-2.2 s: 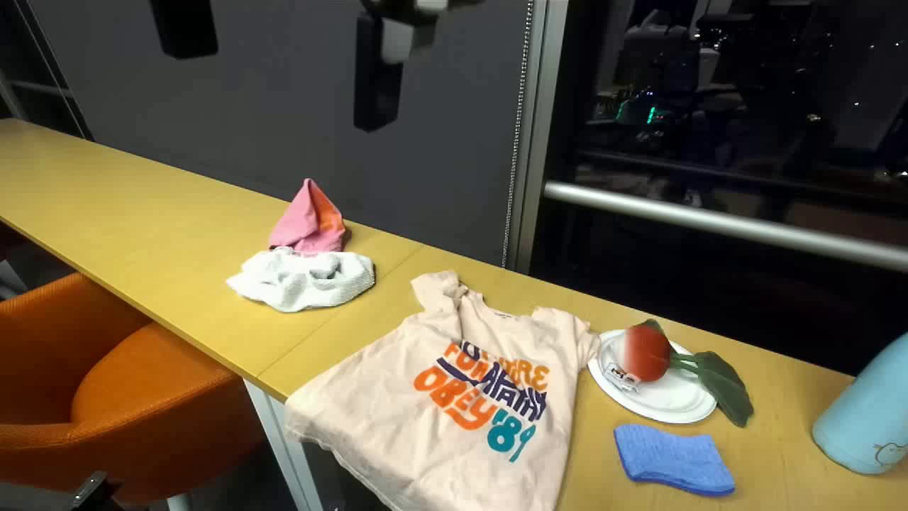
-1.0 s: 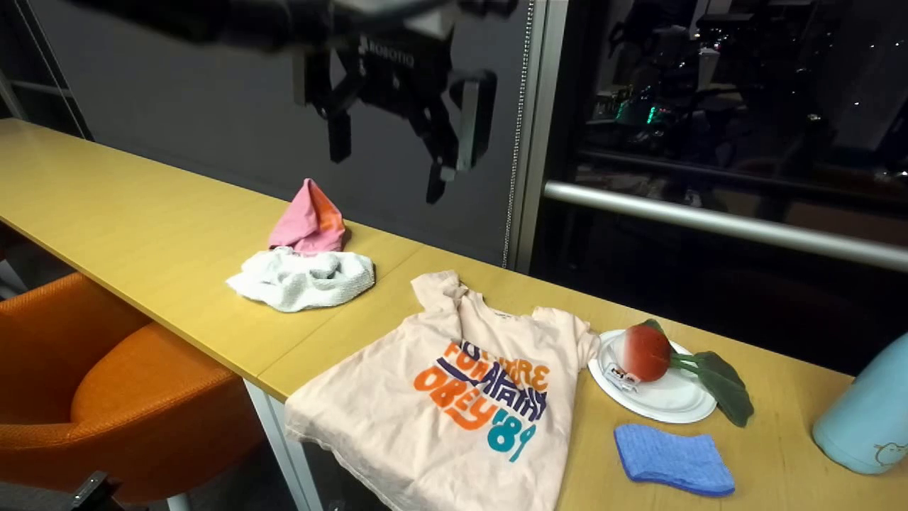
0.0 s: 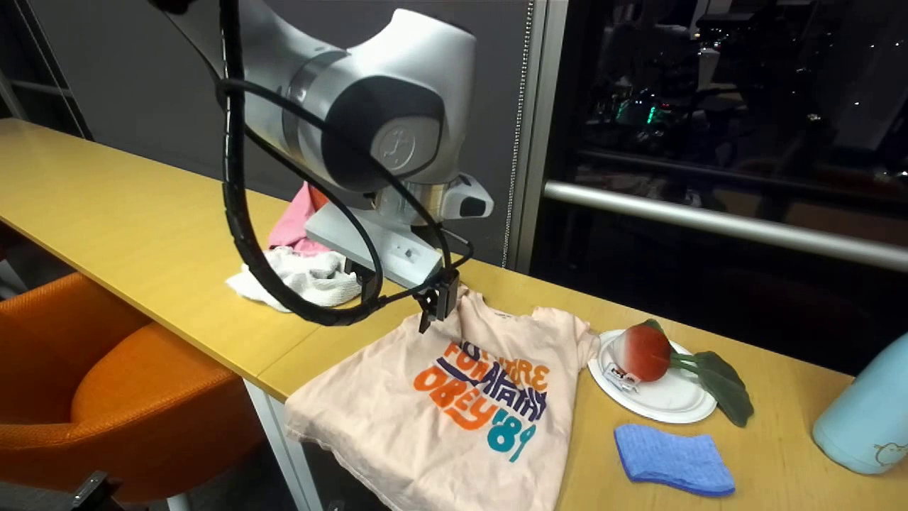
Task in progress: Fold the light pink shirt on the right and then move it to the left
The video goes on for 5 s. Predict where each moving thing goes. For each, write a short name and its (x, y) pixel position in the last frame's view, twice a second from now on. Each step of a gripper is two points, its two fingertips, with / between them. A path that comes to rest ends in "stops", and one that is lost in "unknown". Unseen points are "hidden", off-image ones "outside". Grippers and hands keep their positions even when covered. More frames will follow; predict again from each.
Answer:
light pink printed shirt: (454, 400) (454, 400) (454, 400) (452, 400) (444, 396) (433, 384) (436, 388) (440, 393) (443, 397) stops
gripper: (424, 328)/(371, 301) (431, 353)/(384, 330) (437, 362)/(392, 340) (435, 363)/(403, 347) (424, 348)/(417, 345) (416, 310)/(415, 309) (425, 279)/(424, 278) (465, 315)/(463, 315) (484, 425)/(482, 424) (515, 451)/(482, 429) (557, 401)/(501, 365)

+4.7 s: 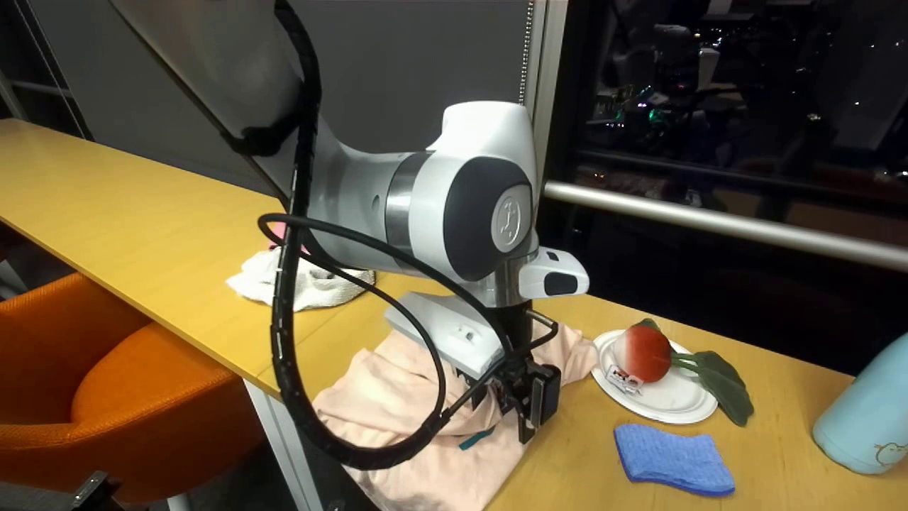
light pink printed shirt: (443, 400) (443, 400) (443, 400) (443, 400) (451, 399) (473, 395) (495, 392) (503, 391) (503, 391) (503, 395) (505, 410)
white paper plate: (653, 376) (653, 376) (653, 376) (654, 382) (656, 391) stops
red plush radish with green leaves: (680, 368) (680, 368) (680, 368) (680, 379) (681, 395) (683, 400) (686, 405) stops
gripper: (527, 436)/(484, 408) (572, 390)/(517, 354) (604, 376)/(556, 340) (593, 373)/(554, 339) (584, 354)/(565, 338) (582, 323)/(580, 321) (612, 277)/(609, 275) (639, 247)/(636, 246) (544, 206)/(541, 204) (496, 290)/(493, 288) (447, 384)/(444, 381)

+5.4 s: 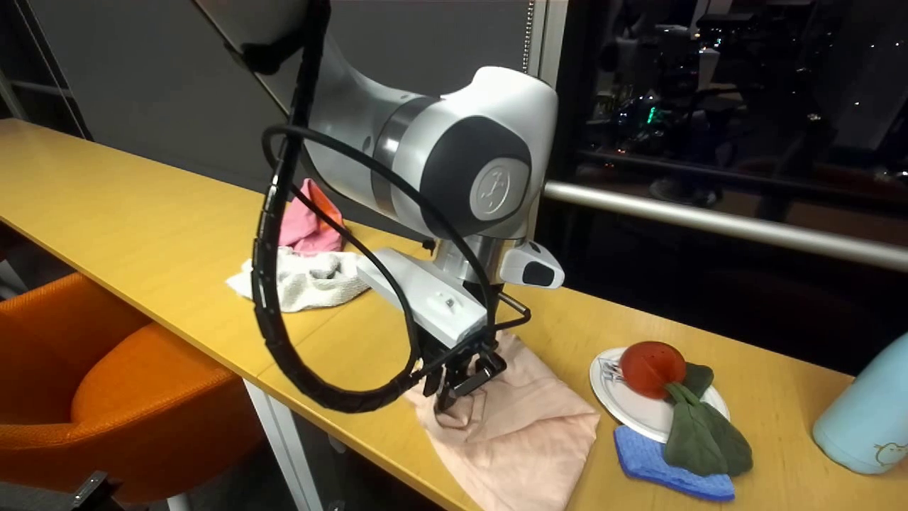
light pink printed shirt: (506, 422) (500, 426) (494, 430) (491, 437) (495, 449) (496, 444) (492, 424) (495, 402) (493, 396) stops
gripper: (445, 407)/(433, 396) (539, 432)/(485, 394) outside/(492, 462) outside outside outside/(563, 509) (574, 399)/(566, 394) (522, 353)/(515, 350) (488, 367)/(482, 363) (510, 358)/(484, 340) (508, 319)/(466, 291)

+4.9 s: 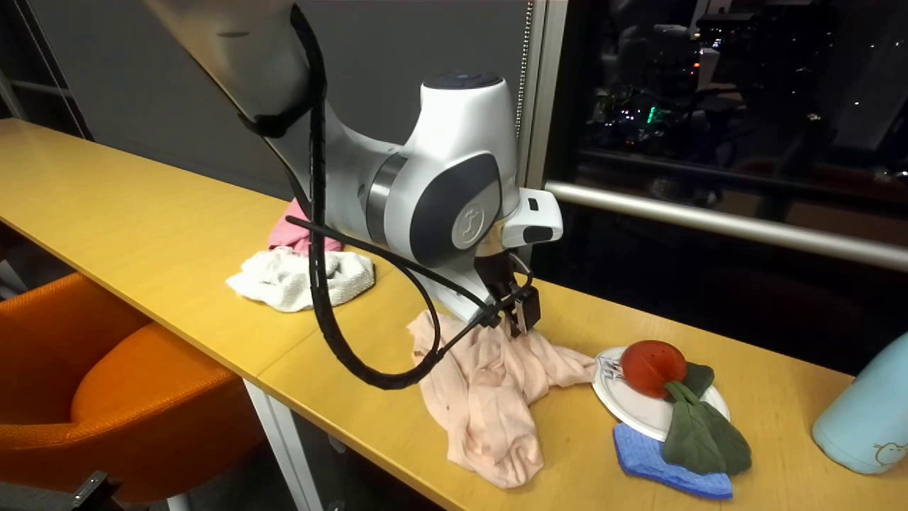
light pink printed shirt: (491, 395) (491, 395) (491, 395) (491, 395) (483, 385) (468, 362) (464, 360) (471, 377) (477, 393) stops
gripper: (516, 331)/(474, 303) (469, 306)/(431, 280) (448, 329)/(411, 303) (445, 334)/(423, 318) (435, 321)/(434, 320) (423, 287)/(422, 287) (442, 277)/(442, 276) (492, 333)/(491, 332) (503, 403)/(502, 402) (507, 409)/(484, 383) (521, 387)/(482, 334)

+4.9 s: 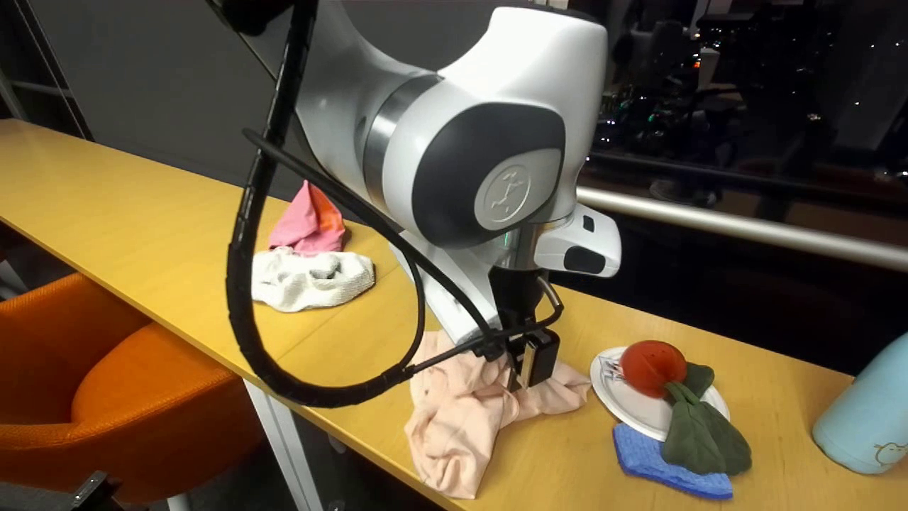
light pink printed shirt: (480, 400) (480, 400) (480, 400) (480, 399) (480, 399) (480, 399) (480, 399) (477, 407) (480, 411) (486, 408) (481, 351)
gripper: (514, 386)/(477, 339) (536, 417)/(508, 356) (560, 403)/(544, 347) (532, 370)/(522, 322) (520, 374)/(512, 327) (526, 349)/(518, 303) (478, 361)/(473, 316) (467, 388)/(464, 342) (479, 406)/(475, 365) (483, 390)/(480, 376) (481, 340)/(479, 334)

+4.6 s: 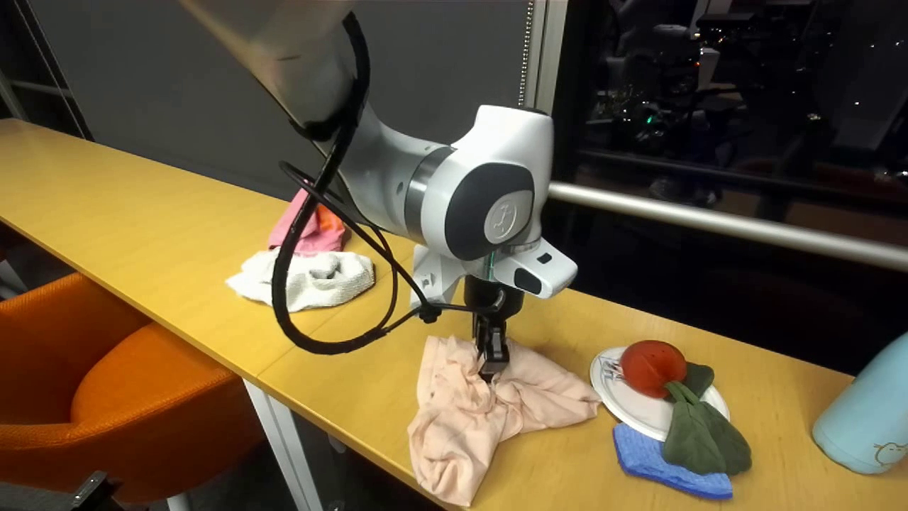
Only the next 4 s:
light pink printed shirt: (487, 407) (480, 337) (465, 272) (397, 243) (330, 215) (316, 231) (315, 244) stops
gripper: (486, 381)/(484, 373) (479, 325)/(477, 319) (447, 230)/(444, 225) (374, 159)/(371, 155) (308, 170)/(305, 165) (296, 221)/(292, 216) (302, 237)/(291, 227) (322, 220)/(297, 193) (351, 224)/(326, 190)

